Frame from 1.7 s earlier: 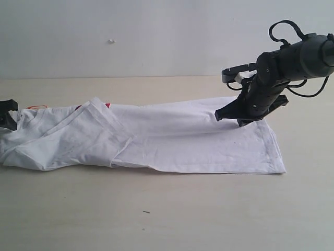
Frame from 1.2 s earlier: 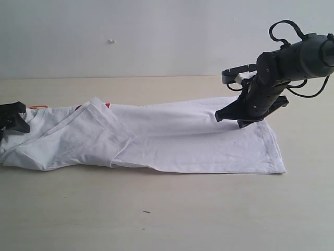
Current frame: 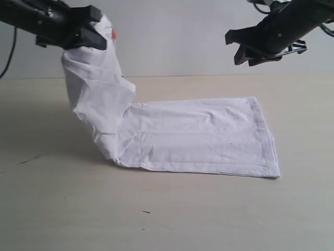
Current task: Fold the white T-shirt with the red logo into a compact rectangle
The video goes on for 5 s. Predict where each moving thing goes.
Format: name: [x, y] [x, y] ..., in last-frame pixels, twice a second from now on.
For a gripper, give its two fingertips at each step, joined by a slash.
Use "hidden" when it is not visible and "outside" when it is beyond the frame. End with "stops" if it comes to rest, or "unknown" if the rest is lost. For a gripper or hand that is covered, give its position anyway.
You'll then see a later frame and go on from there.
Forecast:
white T-shirt with red logo: [167, 119] [188, 130] [198, 135] [196, 135] [193, 135] [190, 135] [187, 135] [184, 135] [209, 129] [255, 122] [266, 125]
robot's left gripper: [105, 48]/[109, 47] [201, 92]/[215, 92] [169, 60]/[191, 60] [118, 58]/[140, 59] [104, 68]/[125, 70] [104, 66]/[125, 68] [105, 66]/[126, 68] [105, 66]/[126, 68] [105, 66]/[126, 67] [105, 65]/[126, 67] [107, 67]/[124, 69]
robot's right gripper: [233, 61]/[248, 63] [241, 48]/[257, 54] [245, 82]/[262, 87] [234, 127]/[250, 132] [221, 137]/[237, 141] [211, 135]/[227, 138] [220, 140]/[235, 143] [216, 139]/[222, 141] [234, 89]/[238, 89] [320, 66]/[328, 62] [273, 103]/[274, 102]

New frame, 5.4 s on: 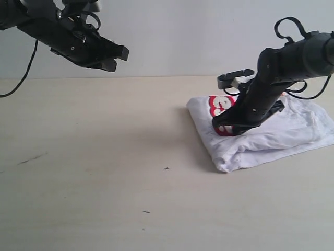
white T-shirt with red logo: [259, 130] [208, 143] [192, 147] stops
robot's left gripper: [115, 69]/[116, 69] [111, 67]/[112, 67] [73, 42]/[73, 42] outside outside outside outside outside outside outside outside
robot's right gripper: [233, 136]/[233, 136] [168, 151]/[169, 151] [150, 100]/[150, 100] [174, 45]/[174, 44] [176, 38]/[176, 38] stops

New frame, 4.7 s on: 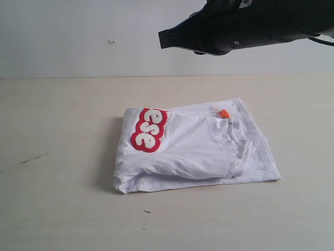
white T-shirt with red logo: [192, 147] [192, 147] [192, 147] [192, 147] [192, 147] [192, 147] [192, 147] [194, 144] [197, 140] [215, 132] [279, 109]
robot's right gripper: [176, 40]/[176, 39] [176, 40]/[176, 39] [176, 40]/[176, 39] [182, 41]/[182, 41] [260, 93]/[274, 94] [232, 129]/[251, 132] [222, 134]/[241, 135] [223, 135]/[242, 135] [228, 134]/[238, 134] [247, 67]/[249, 66] [322, 47]/[325, 45]

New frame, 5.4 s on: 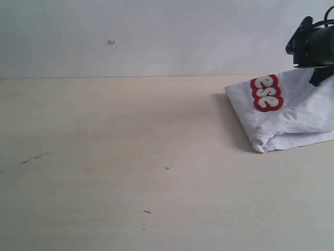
white T-shirt with red logo: [300, 110] [317, 111] [316, 111] [302, 114] [240, 131] [184, 149] [178, 151] [158, 161] [158, 161] [158, 161] [162, 156]
robot's right gripper: outside outside [295, 82]/[296, 81] [263, 123]/[263, 123] [176, 145]/[176, 145] [106, 160]/[113, 157] [163, 175]/[164, 174] [124, 151]/[133, 145] [211, 125]/[233, 123] [201, 147]/[221, 144] [195, 151]/[215, 149]

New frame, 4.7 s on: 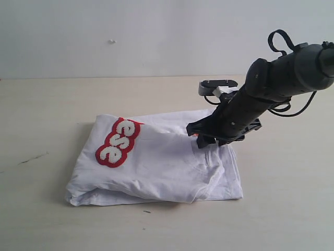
white T-shirt with red logo: [158, 161] [165, 153] [172, 145] [202, 134] [266, 117] [315, 106] [312, 106] [312, 109] [302, 114] [233, 128] [167, 141]
robot's right gripper: [197, 146]/[217, 144] [195, 153]/[215, 150] [202, 142]/[204, 141] [239, 47]/[241, 45] outside outside outside outside [300, 113]/[301, 113] [173, 134]/[173, 134] [169, 117]/[169, 117]

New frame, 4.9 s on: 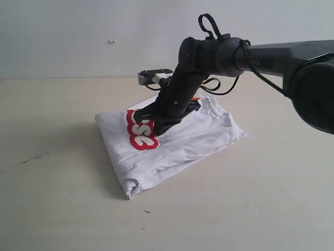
white T-shirt with red logo: [166, 141] [168, 142] [169, 143] [172, 145] [176, 147] [178, 150] stops
robot's right gripper: [155, 132]/[155, 132] [229, 131]/[229, 131] [240, 165]/[240, 165] [229, 131]/[229, 131] [231, 161]/[231, 161] [233, 155]/[233, 155] [267, 42]/[268, 42] outside outside outside outside

